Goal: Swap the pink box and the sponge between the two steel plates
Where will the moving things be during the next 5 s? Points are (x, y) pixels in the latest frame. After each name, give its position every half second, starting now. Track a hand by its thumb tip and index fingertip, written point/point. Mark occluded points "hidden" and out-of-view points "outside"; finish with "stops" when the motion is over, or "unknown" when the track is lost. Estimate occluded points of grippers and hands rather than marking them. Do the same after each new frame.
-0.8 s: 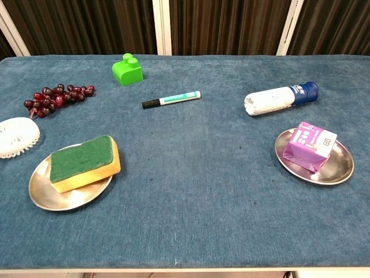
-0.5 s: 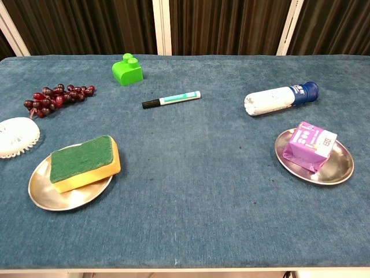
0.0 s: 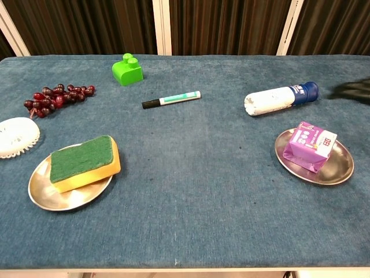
pink box: (310, 147) (309, 147) (268, 126) (217, 125) (201, 133) stops
green and yellow sponge: (85, 164) (85, 164) (85, 164) (85, 164) (85, 164) (85, 164) (85, 164) (87, 164) (113, 163) (197, 168) (218, 175)
left robot hand: outside outside outside outside outside (38, 192)/(64, 116) (65, 188)/(84, 129) (85, 187)/(100, 138) (118, 177)/(125, 136) (201, 186)/(211, 135) (223, 185)/(242, 115)
right robot hand: (369, 156)/(328, 96) (331, 160)/(302, 121) (277, 141)/(255, 109) (228, 141)/(196, 94) outside outside outside outside outside outside outside

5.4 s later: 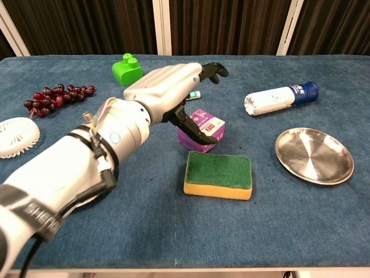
pink box: (201, 133) (201, 133) (199, 128) (155, 122) (99, 139) (73, 160) (69, 166) stops
green and yellow sponge: (218, 175) (218, 175) (218, 175) (218, 175) (218, 175) (218, 175) (218, 175) (218, 175) (222, 169) (260, 147) (309, 136)
left robot hand: (216, 141)/(226, 74) (214, 142)/(214, 86) (210, 138)/(205, 105) (163, 135)/(161, 101) (105, 154)/(109, 118) (62, 177)/(80, 123) (43, 188)/(72, 115) outside outside outside outside
right robot hand: outside outside outside outside outside outside (327, 180)/(294, 103) (251, 197)/(219, 125) (222, 189)/(202, 136) (258, 164)/(245, 124) (309, 158)/(289, 110)

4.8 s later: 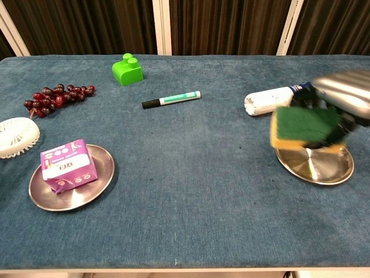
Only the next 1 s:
green and yellow sponge: (308, 130) (311, 146) (311, 146)
right robot hand: (304, 145)/(293, 106) (317, 176)/(283, 116) outside

